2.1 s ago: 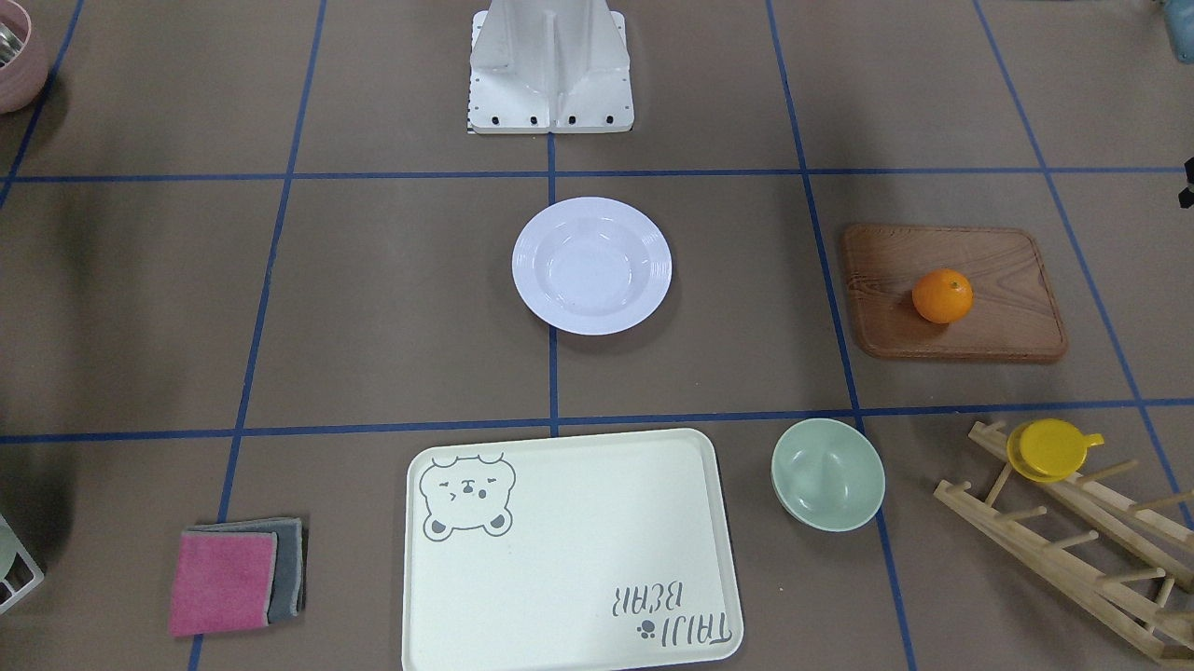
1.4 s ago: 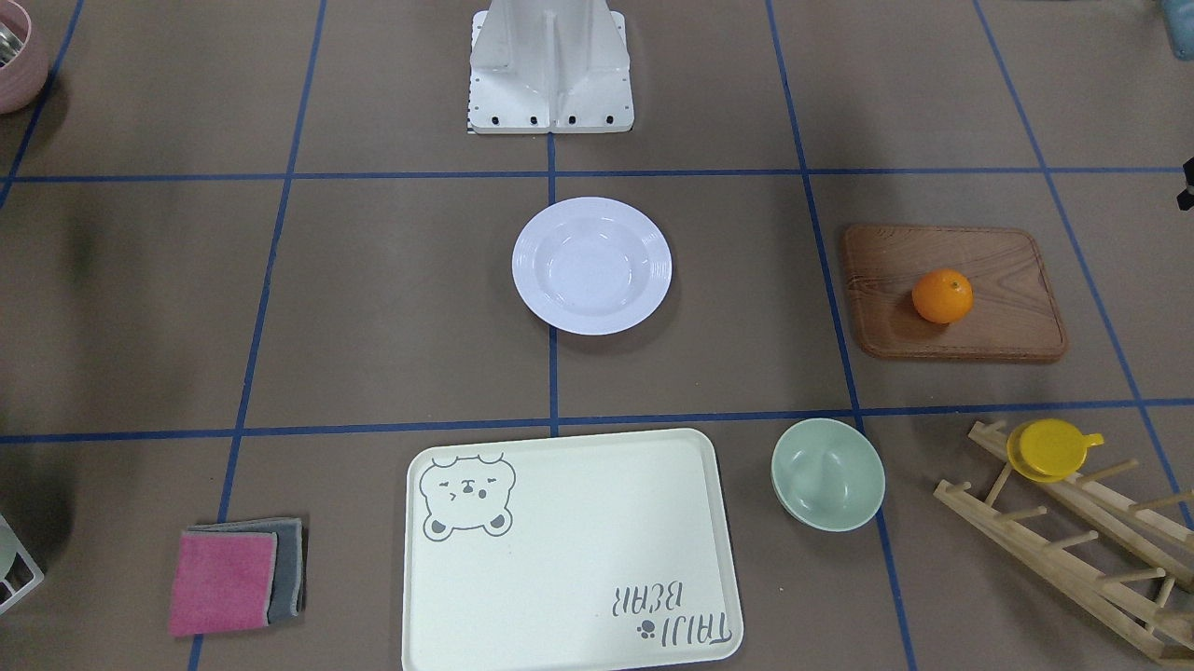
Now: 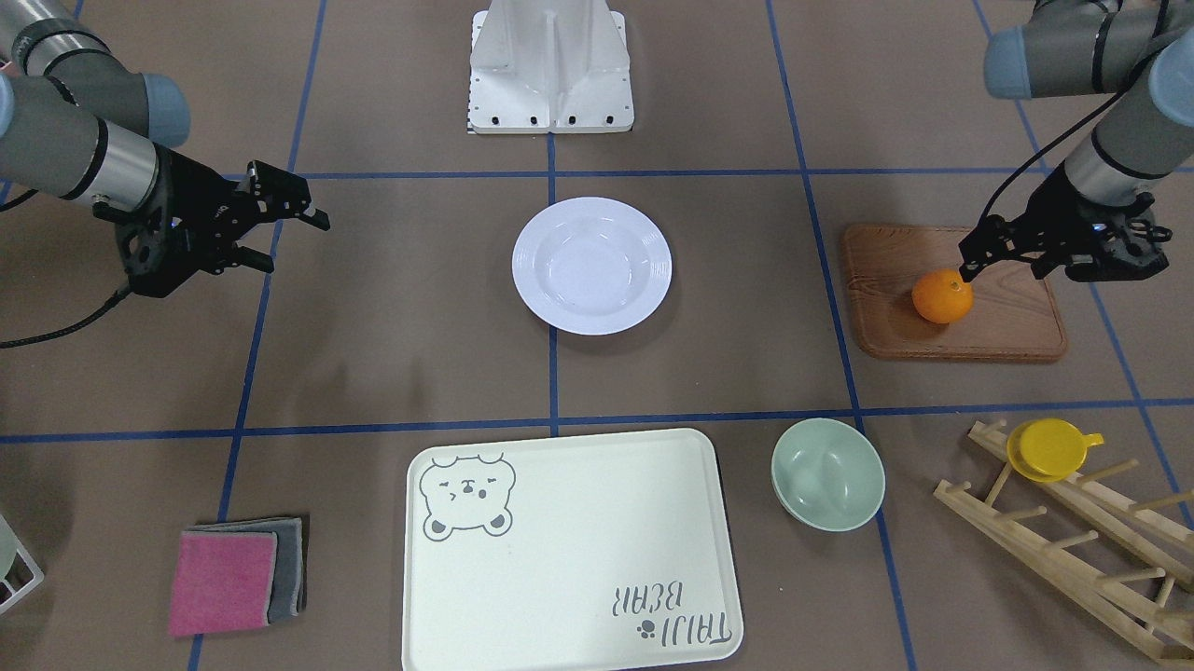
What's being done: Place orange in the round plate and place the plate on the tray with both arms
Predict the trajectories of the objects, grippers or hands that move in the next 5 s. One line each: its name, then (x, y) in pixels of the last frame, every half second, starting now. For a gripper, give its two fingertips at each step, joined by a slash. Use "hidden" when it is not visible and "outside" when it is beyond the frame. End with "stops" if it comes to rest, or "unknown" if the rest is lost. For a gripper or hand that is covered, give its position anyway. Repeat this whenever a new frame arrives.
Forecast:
orange: (942, 296) (942, 296) (940, 293) (932, 284) (924, 274) (899, 264) (781, 250) (685, 247) (612, 250) (589, 263) (582, 269)
robot's left gripper: (1035, 274)/(968, 276) (1001, 314)/(942, 316) (982, 314)/(925, 319) (964, 305)/(908, 310) (951, 297)/(899, 301) (926, 259)/(877, 265) (802, 248)/(749, 255) (685, 245)/(633, 254) (636, 248)/(586, 254) (632, 247)/(570, 253) (664, 256)/(600, 258)
robot's right gripper: (324, 225)/(273, 265) (375, 217)/(326, 259) (386, 213)/(337, 254) (394, 209)/(345, 250) (401, 210)/(352, 251) (410, 217)/(361, 257) (454, 229)/(410, 269) (508, 224)/(469, 258) (517, 231)/(481, 261) (529, 237)/(495, 266) (533, 246)/(502, 271)

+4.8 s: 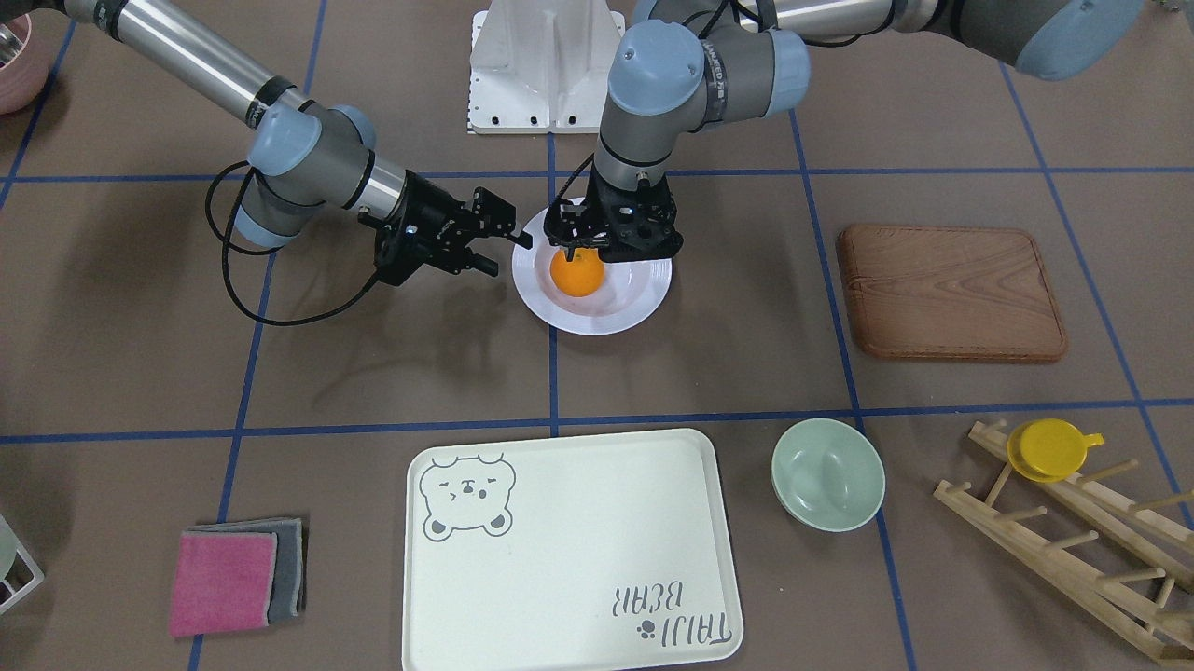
orange: (576, 270) (589, 267) (601, 264) (613, 261) (633, 276) (654, 293) (645, 362) (623, 455) (602, 534) (588, 542) (575, 541)
white round plate: (591, 265) (601, 262) (611, 260) (620, 257) (625, 270) (629, 284) (617, 348) (598, 436) (580, 510) (568, 519) (559, 522)
robot's left gripper: (637, 250)/(574, 254) (704, 261)/(638, 259) (749, 272)/(681, 266) (765, 275)/(698, 269) (785, 278)/(717, 270) (889, 297)/(818, 283) (986, 309)/(910, 291) (1013, 311)/(936, 292) (1016, 311)/(939, 293) stops
robot's right gripper: (529, 245)/(498, 271) (544, 246)/(515, 269) (552, 248)/(532, 264) (555, 247)/(553, 248) (557, 244)/(556, 245) (559, 250)/(558, 251) (547, 309)/(546, 310) (555, 388)/(554, 389) (523, 446)/(522, 446) (519, 451)/(518, 451) (521, 453)/(499, 449)

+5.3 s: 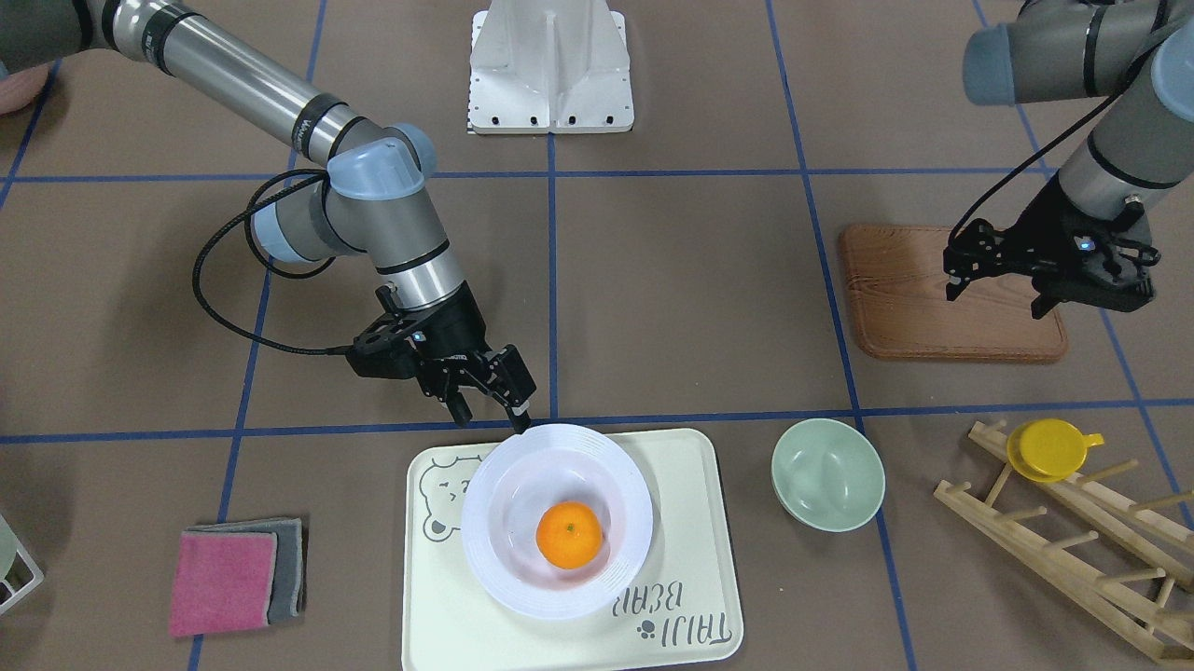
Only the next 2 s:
robot's left gripper: (1029, 312)/(951, 295) (1043, 309)/(964, 292) (1172, 283)/(1088, 266) outside/(1189, 244) outside
robot's right gripper: (522, 431)/(471, 425) (450, 395)/(384, 395) (282, 325)/(189, 329) (91, 301)/outside outside

